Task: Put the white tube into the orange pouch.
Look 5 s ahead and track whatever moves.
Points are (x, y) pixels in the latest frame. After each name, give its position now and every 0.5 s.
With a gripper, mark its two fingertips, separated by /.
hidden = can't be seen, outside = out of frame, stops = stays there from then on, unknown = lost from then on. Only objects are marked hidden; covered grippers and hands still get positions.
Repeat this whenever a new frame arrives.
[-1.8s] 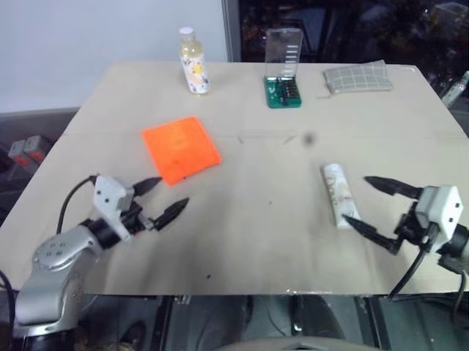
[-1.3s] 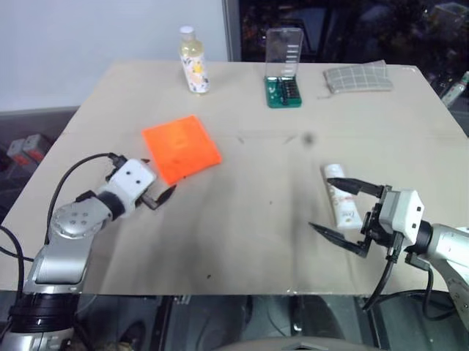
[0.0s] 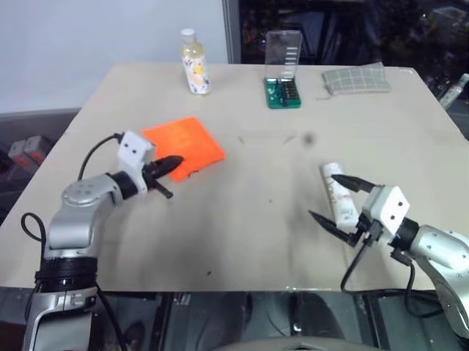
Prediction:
orange drawstring pouch: (182, 148) (182, 148) (182, 148) (182, 148) (182, 148) (182, 146) (181, 144) (187, 149) (210, 162) (209, 162) (219, 173)
white tube: (341, 195) (341, 195) (341, 195) (341, 195) (341, 195) (341, 195) (341, 195) (341, 195) (339, 195) (337, 191) (318, 184)
left gripper: (182, 157)/(183, 159) (182, 156)/(188, 162) (186, 161)/(196, 172) (182, 154)/(203, 173) (180, 147)/(203, 171) (176, 149)/(196, 173) (192, 156)/(203, 163) (203, 154)/(206, 157) (224, 152)/(225, 154) (225, 150)/(226, 152) (220, 157)/(232, 167)
right gripper: (331, 176)/(308, 211) (328, 179)/(305, 213) (324, 180)/(302, 216) (324, 176)/(301, 213) (325, 174)/(301, 209) (326, 173)/(302, 209) (327, 175)/(302, 210) (337, 175)/(311, 205) (352, 192)/(325, 211) (341, 193)/(331, 198) (327, 186)/(316, 192)

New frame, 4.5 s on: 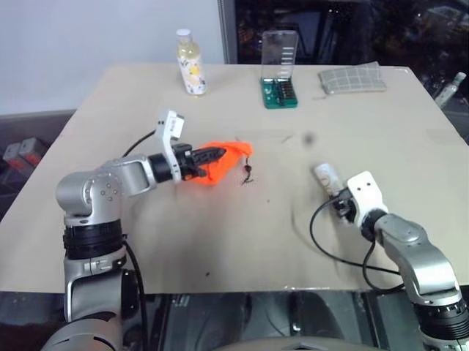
orange drawstring pouch: (209, 162) (219, 173) (224, 177) (222, 176) (224, 175) (219, 177) stops
white tube: (337, 191) (318, 184) (315, 185) (317, 187) (316, 186) (314, 183) (312, 185) (310, 188) (310, 190) (309, 192) (309, 195)
left gripper: (225, 150)/(226, 152) (220, 157)/(232, 167) (226, 172)/(242, 188) (229, 186)/(236, 196) (209, 184)/(214, 195) (191, 165)/(196, 179) (188, 171)/(198, 195) (191, 182)/(204, 214) (189, 184)/(203, 215) (189, 184)/(204, 214) (194, 184)/(209, 214)
right gripper: (341, 193)/(331, 198) (327, 186)/(316, 192) (326, 187)/(313, 194) (329, 189)/(315, 196) (328, 188)/(314, 195) (326, 185)/(313, 192) (324, 187)/(311, 194) (323, 189)/(310, 197) (322, 192)/(309, 200) (322, 194)/(310, 203) (322, 197)/(310, 205)

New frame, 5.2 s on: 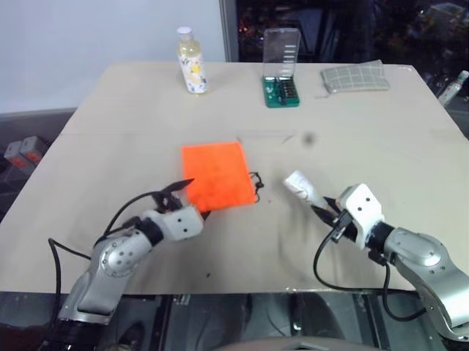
orange drawstring pouch: (218, 176) (219, 172) (221, 172) (217, 175) (213, 178) (218, 164) (228, 146) (225, 148) (224, 148) (232, 152) (268, 174)
white tube: (309, 195) (303, 195) (278, 199) hidden hidden (239, 170) (248, 151) (240, 160) (238, 159) (237, 159) hidden
left gripper: (195, 178)/(211, 210) (218, 184)/(219, 192) (234, 170)/(235, 173) (239, 183)/(240, 185) (244, 195)/(245, 197) (240, 144)/(242, 146) (226, 108)/(228, 110) (228, 111)/(229, 113) (229, 111)/(231, 113) (234, 116)/(236, 118) (259, 144)/(264, 148)
right gripper: (322, 197)/(310, 205) (316, 197)/(304, 206) (286, 197)/(275, 207) (259, 187)/(251, 195) (233, 176)/(226, 183) (284, 154)/(266, 175) (284, 165)/(267, 182) (264, 160)/(246, 177) (256, 164)/(238, 180) (270, 164)/(266, 167) (343, 124)/(340, 127)

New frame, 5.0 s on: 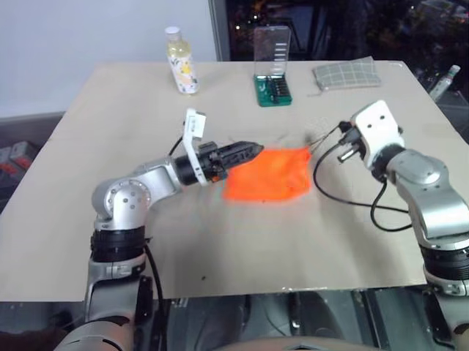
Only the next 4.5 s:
orange drawstring pouch: (268, 174) (285, 167) (287, 167) (287, 168) (287, 169) (287, 169) (287, 169) (285, 171) (280, 172) (279, 173)
left gripper: (259, 144)/(264, 148) (294, 108)/(311, 125) (327, 91)/(343, 112) (339, 102)/(342, 110) (328, 108)/(342, 120) (329, 119)/(339, 142) (331, 130)/(336, 140) (322, 148)/(324, 152) (295, 155)/(305, 166) (265, 141)/(284, 164)
right gripper: (343, 124)/(340, 127) (345, 81)/(341, 84) (338, 81)/(335, 85) (337, 88)/(334, 93) (336, 110)/(333, 115) (333, 120)/(331, 124) (341, 116)/(339, 120) (373, 97)/(370, 100) (398, 139)/(385, 147) (391, 190)/(363, 206)

